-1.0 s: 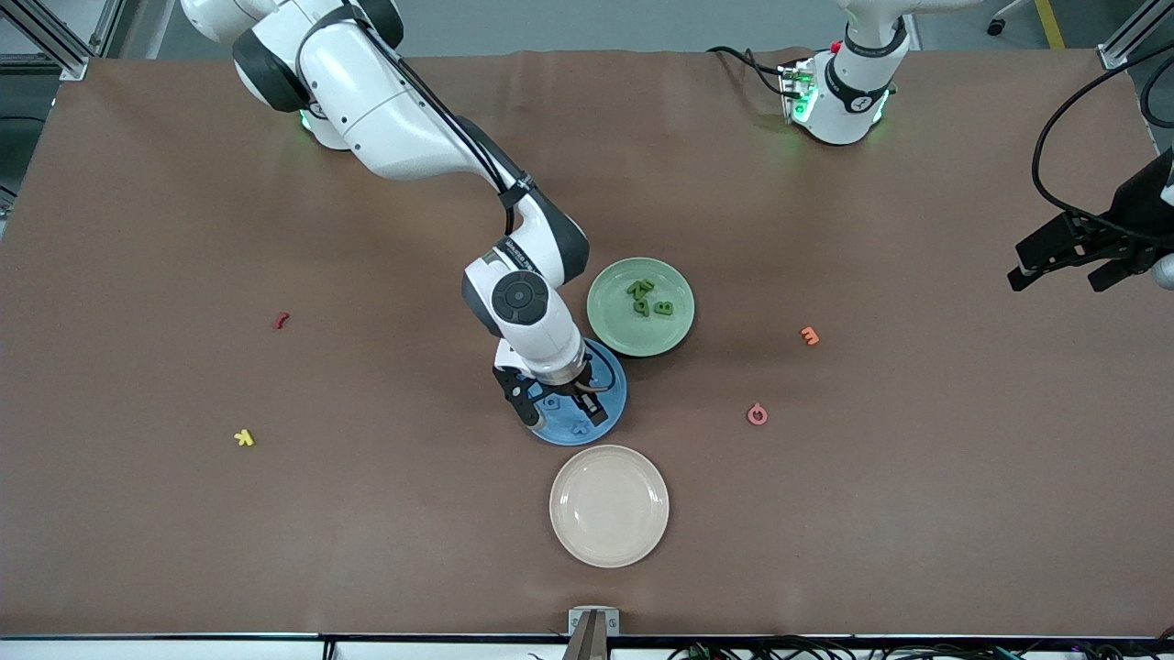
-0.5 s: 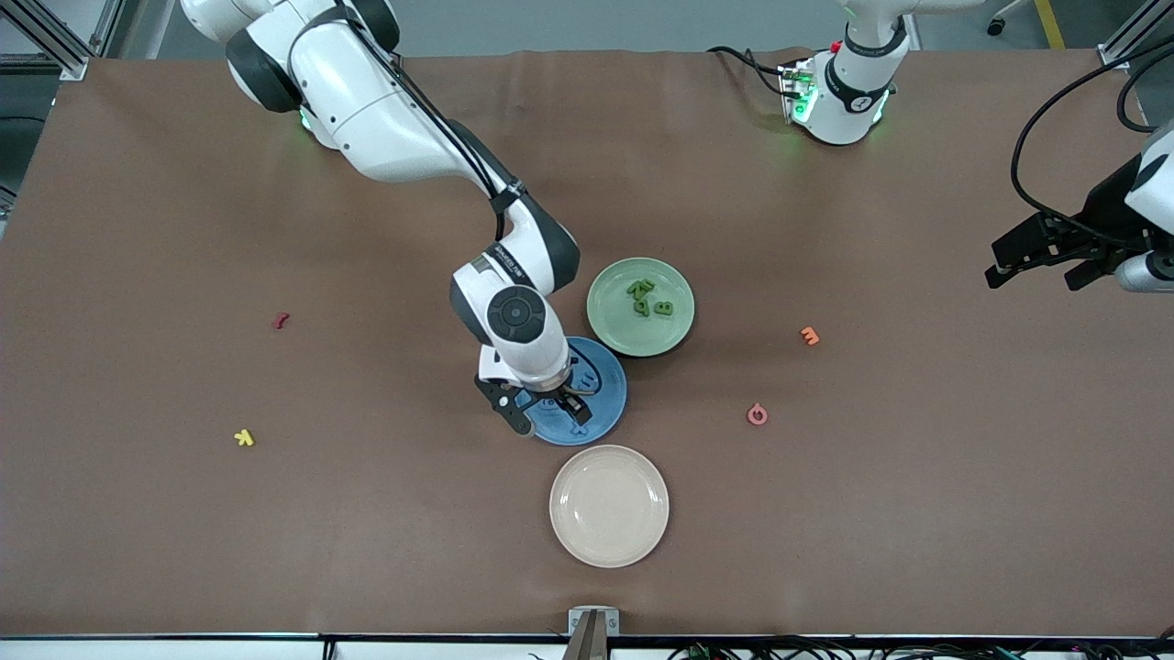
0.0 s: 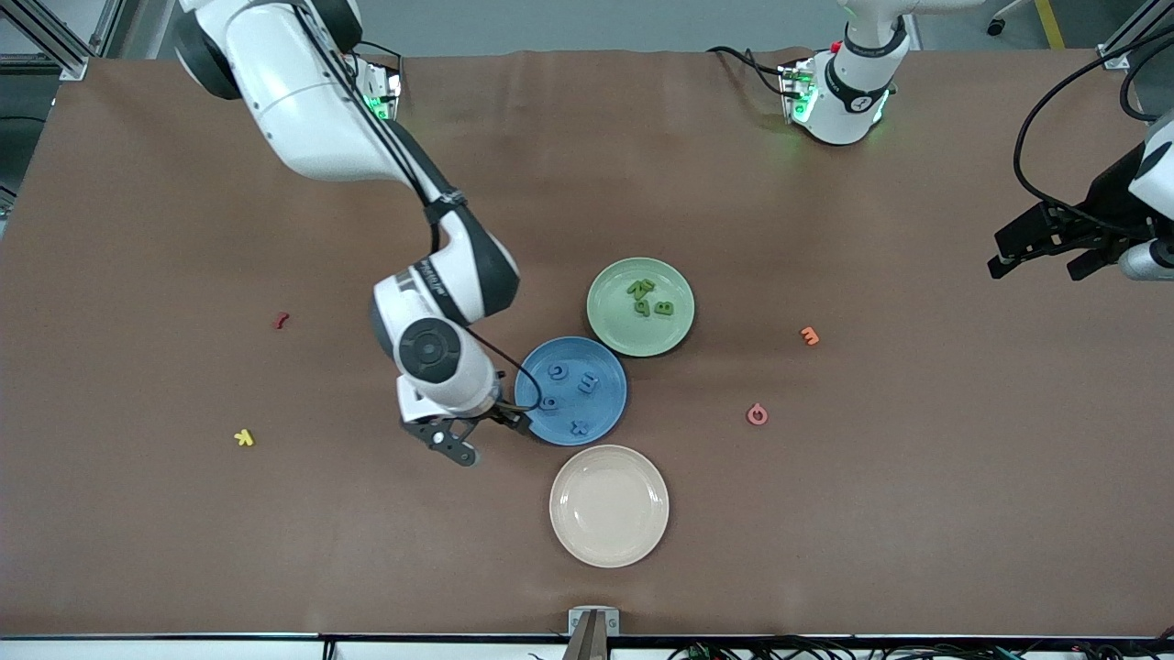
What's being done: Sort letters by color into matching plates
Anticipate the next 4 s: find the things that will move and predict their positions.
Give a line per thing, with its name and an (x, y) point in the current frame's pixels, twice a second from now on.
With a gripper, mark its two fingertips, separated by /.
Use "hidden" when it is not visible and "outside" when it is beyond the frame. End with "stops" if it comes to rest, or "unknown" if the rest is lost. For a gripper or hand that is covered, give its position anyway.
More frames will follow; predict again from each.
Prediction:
robot's right gripper: (475, 397)/(518, 423) (346, 387)/(401, 393) (207, 345)/(268, 346) (156, 299)/(221, 303) (135, 300)/(201, 305) (136, 303)/(203, 307) (113, 293)/(183, 293) (76, 268)/(150, 266) (62, 238)/(138, 235)

